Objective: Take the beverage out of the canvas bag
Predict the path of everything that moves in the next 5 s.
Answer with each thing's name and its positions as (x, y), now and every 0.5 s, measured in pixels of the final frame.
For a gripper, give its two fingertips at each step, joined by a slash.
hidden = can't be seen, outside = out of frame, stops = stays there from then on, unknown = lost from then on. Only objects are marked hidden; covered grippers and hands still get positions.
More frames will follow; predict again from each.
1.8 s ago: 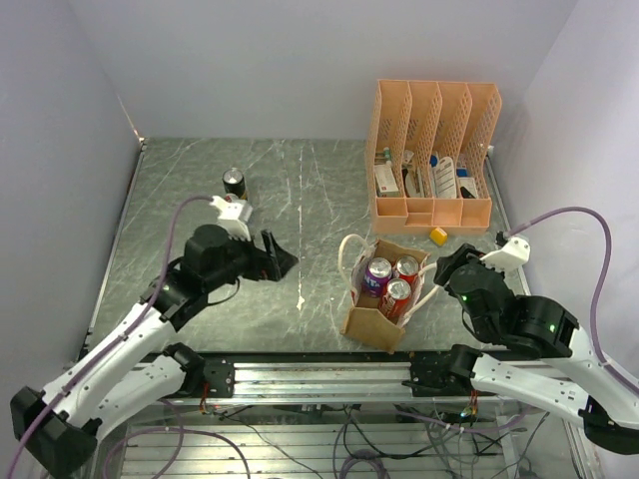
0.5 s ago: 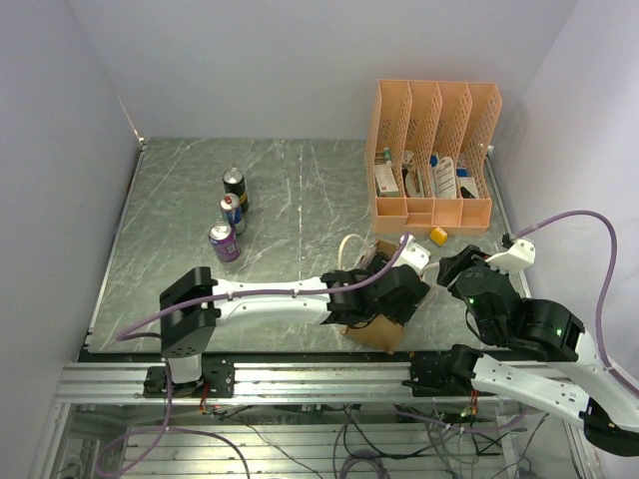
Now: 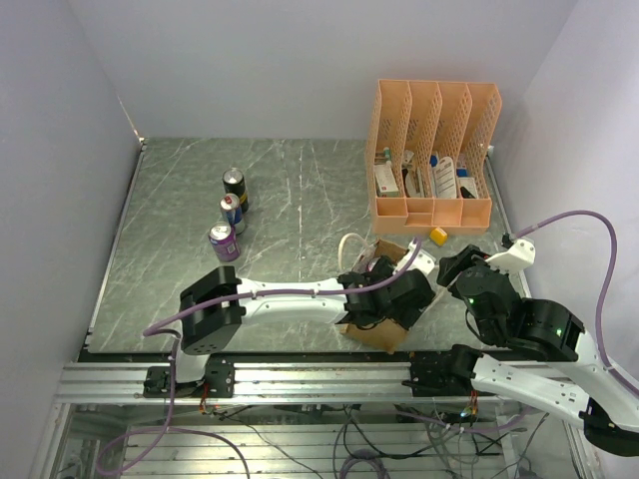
red cola can: hidden hidden hidden (393, 299) (388, 291) (362, 285) (297, 294) hidden (288, 198) (280, 198) (277, 198)
robot's left gripper: (383, 289)/(411, 312) (387, 284)/(415, 305) (391, 284)/(411, 300) (389, 284)/(410, 301) (384, 269)/(407, 285) (352, 257)/(377, 273) (267, 274)/(294, 283) (254, 223)/(281, 229) (278, 182)/(301, 187) (267, 188)/(288, 192) (268, 187)/(289, 191)

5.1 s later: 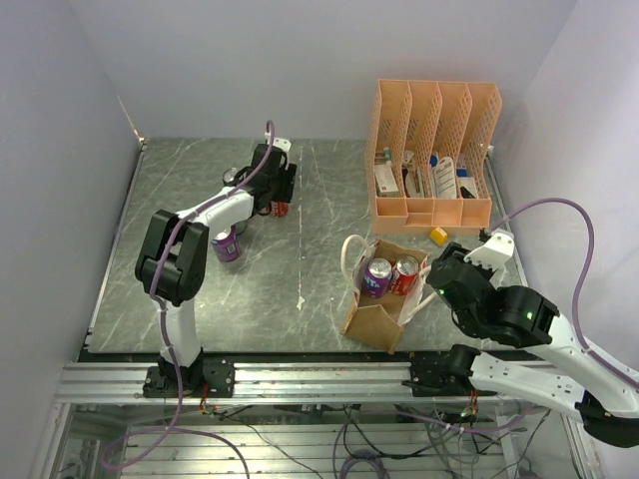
robot's left gripper: (268, 187)/(289, 192) (265, 186)/(289, 192) (267, 163)/(297, 169) (328, 254)/(350, 269) (370, 280)/(387, 296) (381, 274)/(396, 289) (372, 263)/(392, 286) (371, 263)/(393, 287) (369, 267)/(389, 292) (371, 273)/(388, 292) (374, 248)/(395, 269)

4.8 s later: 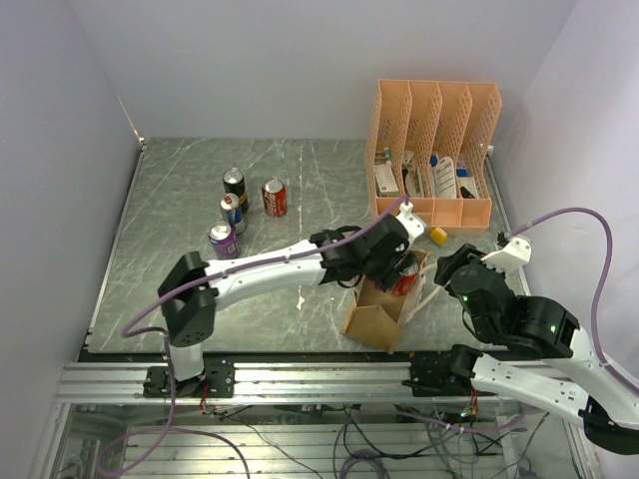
purple soda can: hidden (367, 269) hidden hidden (279, 212) (274, 212) (272, 212) stops
robot's left gripper: (376, 258)/(396, 279) (352, 251)/(375, 271) (277, 272)/(303, 288) (253, 239)/(280, 247) (270, 206)/(294, 213) (262, 205)/(286, 210) (260, 209)/(284, 214) (257, 208)/(281, 212) (258, 211)/(282, 215) (250, 191)/(282, 195) (295, 261)/(322, 268)

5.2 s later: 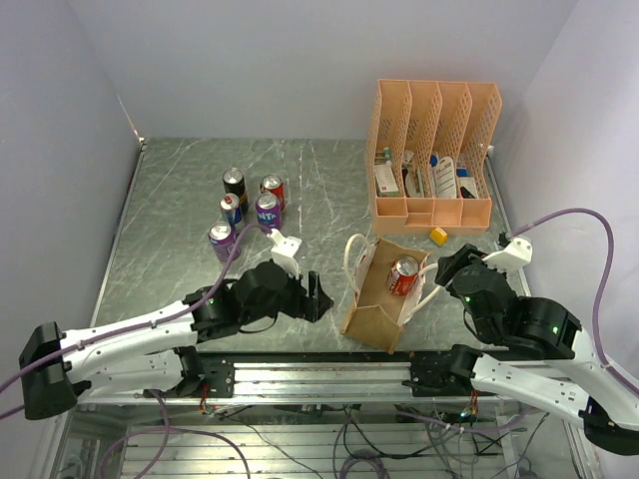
red cola can: (403, 275) (403, 275) hidden hidden hidden hidden hidden (351, 259) (302, 274) hidden hidden
robot's left gripper: (306, 290)/(332, 300) (370, 297)/(396, 316) (382, 274)/(403, 289) (391, 266)/(416, 288) (390, 265)/(413, 285) (387, 267)/(406, 284) (380, 244)/(403, 262) (336, 237)/(361, 256) (269, 279)/(295, 292) (257, 247)/(283, 251) (253, 236)/(277, 238)

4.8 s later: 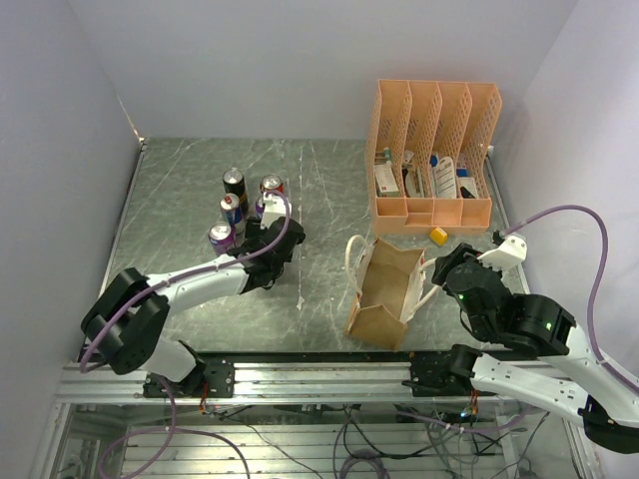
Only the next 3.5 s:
robot's left gripper: (255, 239)/(280, 242) (253, 231)/(277, 233) (253, 231)/(277, 232) (250, 232)/(278, 232) (249, 220)/(281, 219) (219, 194)/(256, 194) (156, 190)/(198, 193) (139, 195)/(182, 197)
robot's right gripper: (439, 258)/(460, 266) (439, 259)/(459, 266) (437, 259)/(458, 266) (437, 259)/(458, 266) (435, 258)/(460, 267) (418, 247)/(451, 247) (396, 220)/(439, 206) (410, 213)/(452, 195)

